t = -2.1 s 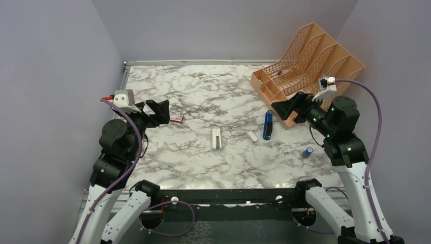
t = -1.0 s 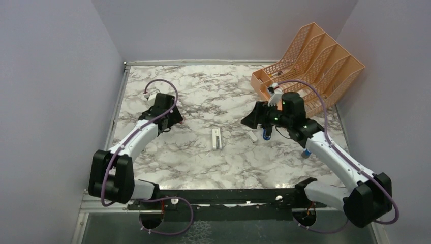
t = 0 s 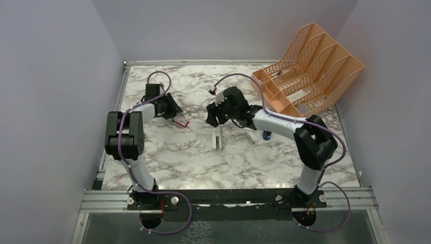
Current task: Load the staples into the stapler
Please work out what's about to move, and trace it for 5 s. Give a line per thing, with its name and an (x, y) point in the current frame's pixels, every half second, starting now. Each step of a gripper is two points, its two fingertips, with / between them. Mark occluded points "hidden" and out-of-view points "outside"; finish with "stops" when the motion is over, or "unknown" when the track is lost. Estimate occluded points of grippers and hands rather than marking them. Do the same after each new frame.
red and white staple box: (181, 121) (190, 123) (197, 123) (204, 122) (206, 122) (208, 121) stops
robot's left gripper: (177, 114)/(182, 111) (162, 118)/(172, 111) (150, 119)/(159, 110) (165, 123)/(175, 113) (193, 116)/(201, 109) (201, 115)/(205, 112) (204, 117)/(206, 116) stops
robot's right gripper: (206, 122)/(213, 116) (186, 128)/(194, 117) (187, 130)/(194, 122) (198, 125)/(202, 120) (210, 125)/(212, 117) (210, 124)/(212, 118) (210, 123)/(212, 118) (210, 123)/(211, 118) (209, 122)/(211, 116) (207, 122)/(209, 115) (210, 113)/(217, 101)

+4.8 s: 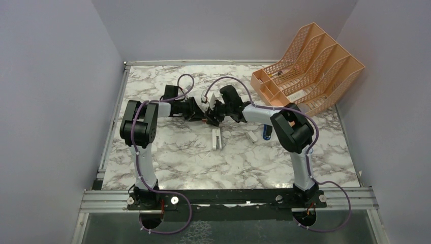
gray tray of staples: hidden hidden hidden (213, 118) (213, 118) (213, 118) (224, 116) (230, 117) stops
robot's left gripper: (205, 117)/(206, 116) (203, 117)/(205, 115) (203, 117)/(205, 115) (203, 117)/(205, 116) (203, 116)/(203, 115) (203, 116)/(203, 115) (202, 116)/(202, 116) (195, 115)/(200, 112) (177, 112)/(191, 109) (175, 129)/(191, 128) (174, 133)/(191, 131)
robot's right gripper: (207, 122)/(210, 112) (214, 105)/(223, 99) (214, 116)/(223, 114) (219, 117)/(227, 116) (221, 116)/(224, 116) (222, 118)/(222, 118) (232, 116)/(232, 116) (237, 112)/(243, 112) (241, 117)/(249, 117) (223, 151)/(237, 149) (217, 146)/(224, 146)

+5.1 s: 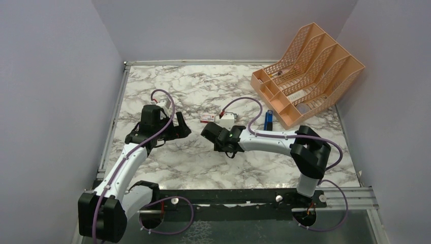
robot's left gripper: (174, 133)/(191, 131) (174, 135)/(191, 132) (180, 135)/(196, 132) (185, 140)/(199, 135) (186, 140)/(200, 134) (185, 139)/(200, 133) (180, 144)/(192, 136) (182, 148)/(193, 141) (190, 148)/(199, 143) (201, 149)/(206, 146) (207, 151)/(210, 150)
robot's right gripper: (219, 145)/(225, 145) (221, 143)/(222, 142) (218, 149)/(218, 149) (215, 158)/(216, 158) (219, 157)/(223, 158) (220, 157)/(230, 156) (212, 158)/(221, 155) (212, 161)/(219, 159) (209, 159)/(215, 157) (210, 154)/(215, 155) (208, 151)/(212, 152)

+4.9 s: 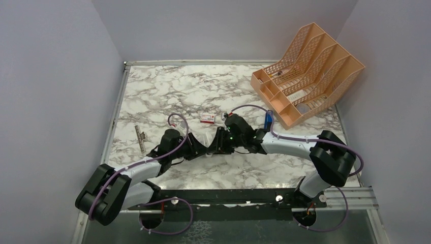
large white stapler: (208, 145) (210, 146) (212, 146) (213, 145) (213, 145) (213, 146) (213, 146) (212, 146) (210, 141) (207, 136) (206, 135)
robot's left gripper: (205, 152)/(209, 150) (209, 151)/(209, 151) (212, 153)/(212, 153) (212, 155)/(212, 155) (214, 154)/(214, 154) (213, 155)/(214, 155) (213, 155)/(213, 155) (212, 155)/(213, 155) (202, 150)/(207, 148) (180, 146)/(188, 142) (175, 147)/(187, 140)
robot's right gripper: (208, 151)/(212, 152) (212, 148)/(217, 150) (222, 129)/(227, 130) (221, 126)/(226, 127) (216, 135)/(226, 137) (210, 143)/(220, 144) (210, 145)/(218, 146) (208, 144)/(213, 145) (206, 139)/(211, 139) (204, 139)/(209, 138) (202, 138)/(211, 137)

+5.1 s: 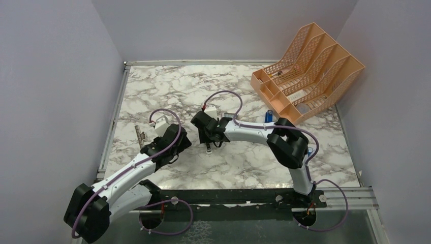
small white stapler: hidden hidden hidden (253, 136) hidden (240, 148) (237, 147) stops
robot's left gripper: (174, 147)/(187, 140) (177, 144)/(194, 136) (192, 134)/(208, 132) (201, 135)/(214, 135) (207, 138)/(219, 138) (215, 145)/(229, 144) (225, 148)/(232, 148) (229, 146)/(232, 146) stops
robot's right gripper: (203, 139)/(212, 137) (220, 128)/(231, 127) (242, 133)/(254, 131) (247, 138)/(255, 137) (251, 140)/(255, 139) (245, 142)/(249, 143) (236, 148)/(238, 150) (234, 147)/(237, 149) (236, 146)/(239, 148) (240, 140)/(243, 142) (237, 138)/(245, 142)

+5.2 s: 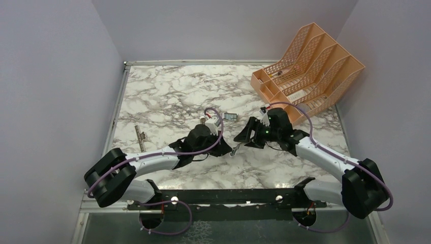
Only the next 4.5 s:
small white stapler: (235, 150) (235, 150) (233, 149) (228, 145) (224, 143) stops
robot's left gripper: (232, 149)/(232, 149) (232, 150)/(232, 150) (230, 149)/(231, 150) (206, 133)/(218, 134) (175, 124)/(193, 122) (169, 127)/(187, 123) (168, 126)/(186, 122) (176, 125)/(197, 124) (194, 126)/(214, 129) (208, 128)/(226, 133)
robot's right gripper: (235, 139)/(244, 143) (234, 141)/(241, 145) (233, 144)/(237, 146) (225, 140)/(230, 141) (221, 140)/(226, 140) (219, 140)/(225, 139) (217, 140)/(226, 140) (234, 114)/(245, 115) (262, 119)/(276, 123) (262, 125)/(272, 127)

